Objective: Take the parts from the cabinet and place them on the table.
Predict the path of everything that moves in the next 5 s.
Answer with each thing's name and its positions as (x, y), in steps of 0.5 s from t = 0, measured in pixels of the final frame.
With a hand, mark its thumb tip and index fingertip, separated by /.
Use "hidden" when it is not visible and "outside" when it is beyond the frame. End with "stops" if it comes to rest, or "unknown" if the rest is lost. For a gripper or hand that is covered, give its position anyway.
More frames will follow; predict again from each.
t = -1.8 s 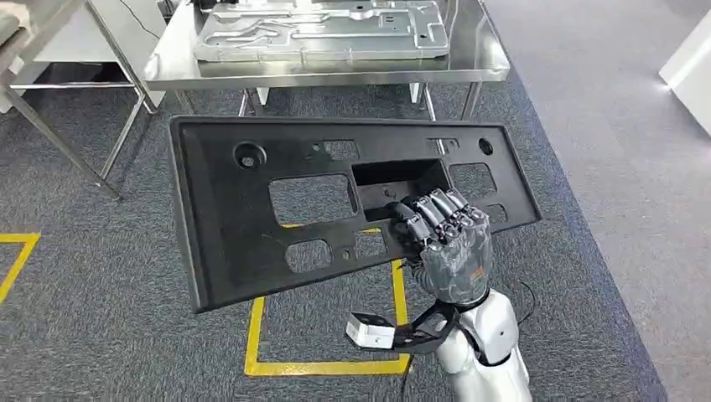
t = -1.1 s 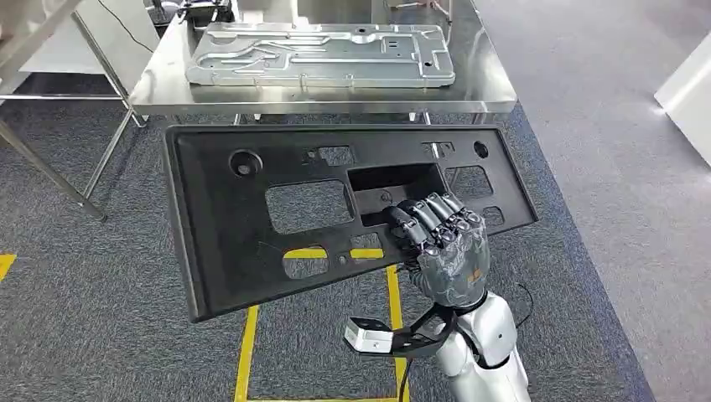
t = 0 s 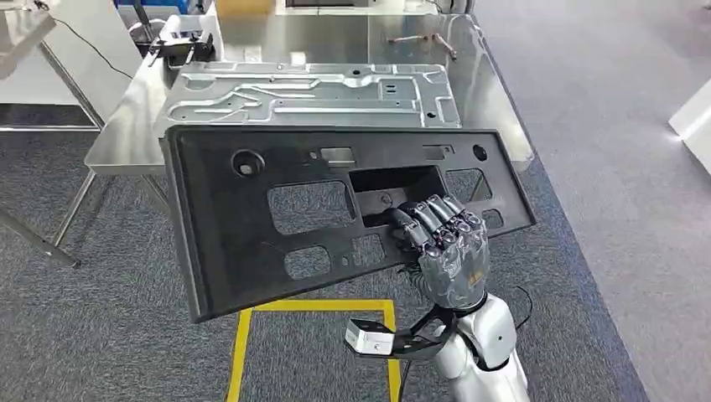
black plastic license plate bracket: (349, 204) (352, 201) (352, 202) (350, 205) (348, 210) (353, 217) (358, 220) (357, 223) stops
right robot hand: (393, 233)/(388, 211) (393, 231)/(388, 209) (394, 232)/(389, 210) (392, 234)/(387, 212) (391, 238)/(386, 216) (397, 245)/(392, 223) (401, 247)/(395, 225) stops

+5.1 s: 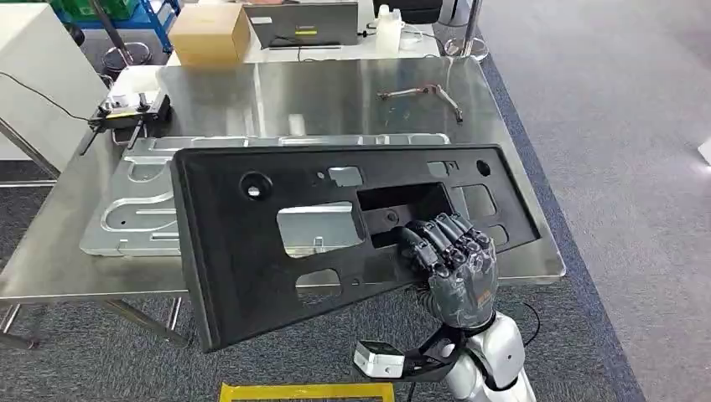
black plastic license plate bracket: (355, 227) (354, 225) (352, 224) (348, 224) (348, 224) (344, 225) (336, 226) (318, 232) (295, 244) (285, 247) (273, 250)
right robot hand: (399, 252)/(393, 230) (398, 251)/(392, 229) (396, 249)/(390, 227) (394, 250)/(388, 227) (393, 250)/(388, 228) (391, 250)/(385, 228) (385, 251)/(379, 228) (375, 254)/(367, 230) (360, 261)/(350, 237) (353, 263)/(340, 241) (345, 266)/(331, 245)

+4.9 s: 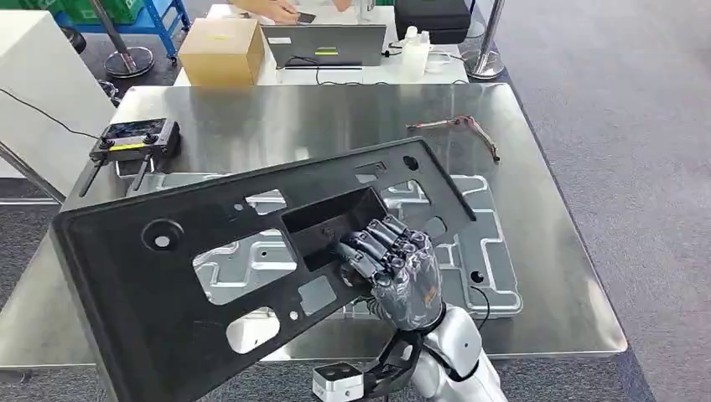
black plastic license plate bracket: (272, 253) (279, 238) (313, 208) (336, 198) (348, 192) (356, 194) (364, 199) (370, 203) (370, 210) (370, 217) (368, 223)
right robot hand: (347, 269)/(332, 248) (339, 254)/(328, 235) (345, 226)/(338, 210) (355, 218)/(349, 203) (360, 212)/(356, 200) (363, 212)/(357, 191) (366, 213)/(357, 181) (368, 214)/(357, 173) (370, 219)/(359, 170) (371, 224)/(361, 168) (367, 239)/(359, 179)

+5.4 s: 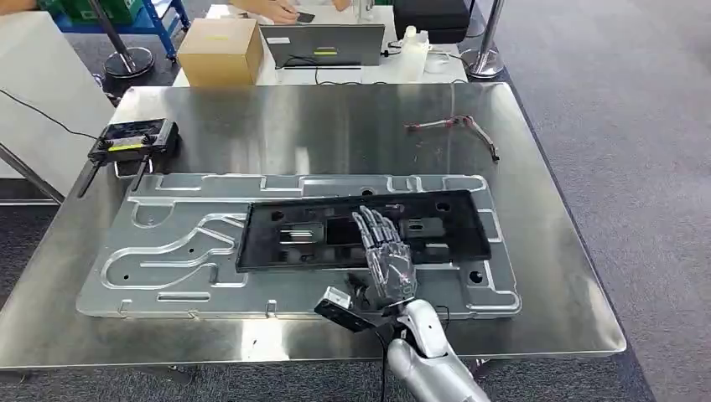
right robot hand: (349, 275)/(354, 213) (334, 298)/(339, 234) (332, 311)/(336, 243) (330, 314)/(338, 245) (339, 308)/(349, 239) (465, 248)/(505, 190) outside outside outside outside outside

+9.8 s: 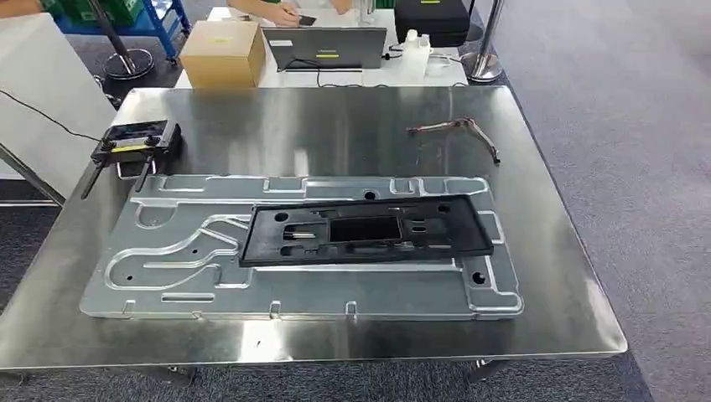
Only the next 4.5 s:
black plastic license plate bracket: (366, 230) (348, 224) (352, 197) (357, 168) (356, 139) (359, 114) (353, 92) (357, 71) (358, 53) (354, 42)

